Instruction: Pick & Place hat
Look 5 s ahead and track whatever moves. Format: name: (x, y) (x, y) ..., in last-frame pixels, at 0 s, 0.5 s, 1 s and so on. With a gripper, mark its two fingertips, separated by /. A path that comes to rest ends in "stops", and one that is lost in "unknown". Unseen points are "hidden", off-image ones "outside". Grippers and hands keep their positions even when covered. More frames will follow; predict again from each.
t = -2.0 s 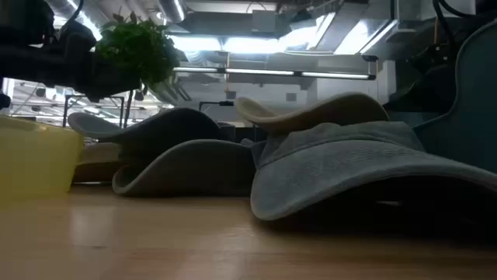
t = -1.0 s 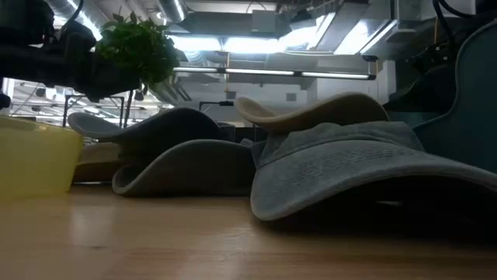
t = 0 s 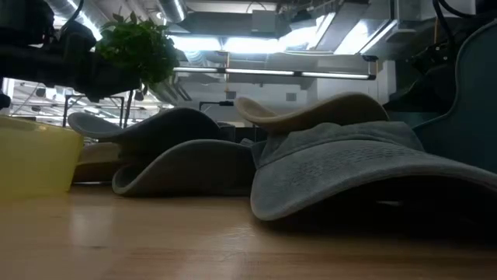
robot's right gripper: (375, 113)/(373, 116) (375, 113)/(373, 116) (374, 117)/(375, 121) (358, 52)/(359, 59) outside outside outside (337, 95)/(329, 92) (294, 113)/(289, 100) (302, 134)/(297, 124) (296, 120)/(296, 119)

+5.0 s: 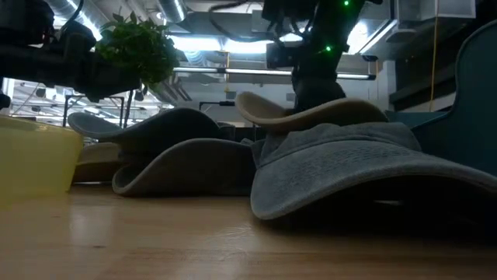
tan baseball cap: (311, 129) (283, 93) (261, 62) (235, 48) (210, 44) (199, 37) (207, 35) (203, 48) (188, 71) (182, 54) (179, 25)
robot's left gripper: (140, 87)/(140, 81) (140, 87)/(140, 81) (141, 84)/(140, 78) (135, 52)/(125, 45) (139, 30)/(118, 22) (161, 16)/(138, 9) (175, 14)/(155, 9) outside (175, 30)/(174, 28) outside outside
robot's right gripper: (296, 120)/(296, 119) (270, 43)/(270, 43) outside outside outside outside outside outside outside outside outside

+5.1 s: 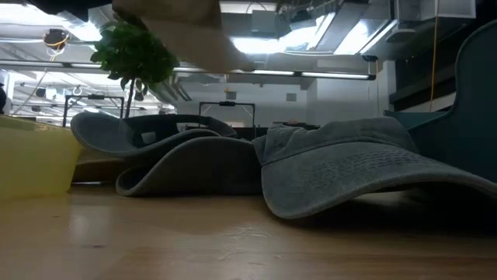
tan baseball cap: (179, 19) (200, 19) (220, 18) (233, 19) (232, 19) (225, 22) (201, 47) (194, 65) (217, 61) (233, 68) (236, 69)
robot's left gripper: outside outside outside outside outside outside (198, 12)/(198, 13) (201, 24)/(201, 25) (227, 42)/(227, 43) (227, 36)/(227, 36) (218, 29)/(218, 30)
robot's right gripper: outside (218, 3)/(218, 3) outside outside outside outside (233, 16)/(237, 25) outside outside (221, 11)/(231, 12) (229, 18)/(238, 17)

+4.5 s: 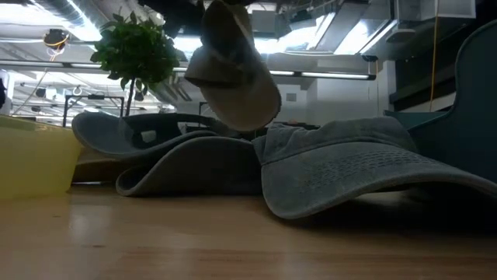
tan baseball cap: (233, 68) (236, 69) (239, 69) (271, 58) (351, 33) (429, 31) (439, 51) (440, 67) (458, 78) (472, 89) (478, 105)
robot's left gripper: (227, 36)/(227, 36) (218, 29)/(218, 30) (218, 27)/(218, 28) (202, 21)/(199, 24) (190, 14)/(186, 14) (190, 16)/(186, 15) stops
robot's right gripper: (221, 11)/(231, 12) (229, 18)/(238, 17) (234, 22)/(235, 22) (263, 5)/(263, 5) outside outside (452, 4)/(452, 4) (477, 25)/(477, 25) outside outside outside

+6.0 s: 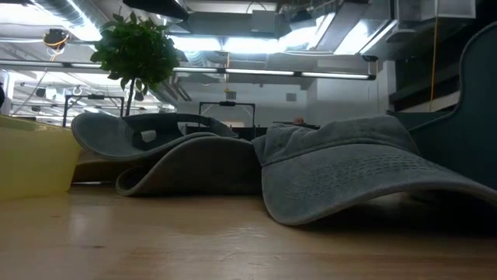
robot's left gripper: (189, 18)/(185, 17) (189, 18)/(185, 18) (187, 22)/(184, 22) (186, 24)/(184, 22) (186, 24)/(184, 23) (195, 9)/(194, 10) outside outside (142, 66)/(114, 64) (157, 130)/(137, 140) (158, 137)/(140, 148)
robot's right gripper: outside (478, 42)/(477, 43) (410, 48)/(409, 50) (388, 47)/(385, 40) (386, 49)/(383, 41) (363, 61)/(365, 50) (361, 63)/(365, 61) (336, 16)/(338, 34) (329, 12)/(333, 29) (325, 9)/(330, 26) (324, 8)/(330, 25)

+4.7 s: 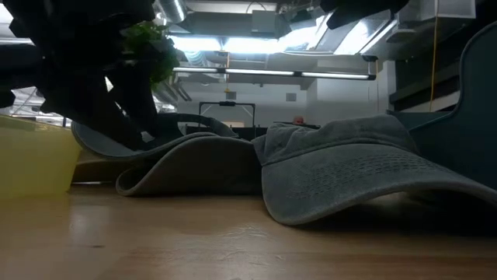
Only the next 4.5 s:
dark blue-grey baseball cap: (151, 140) (151, 140) (151, 140) (151, 140) (151, 140) (150, 132) (143, 95) (136, 57) (126, 27) (137, 22)
grey denim baseball cap: (373, 171) (373, 171) (373, 171) (373, 171) (373, 171) (372, 171) (368, 172) (365, 172) stops
robot's left gripper: (159, 137)/(139, 148) (158, 138)/(140, 148) (180, 64)/(174, 70) (172, 92)/(170, 95) (160, 121)/(158, 126) (160, 125)/(160, 125) (169, 52)/(169, 52) outside outside outside
robot's right gripper: (325, 9)/(330, 26) (322, 5)/(328, 23) (307, 23)/(315, 28) (301, 54)/(309, 51) (301, 54)/(311, 53) (301, 54)/(311, 53) (291, 45)/(300, 44) outside/(251, 10) outside outside

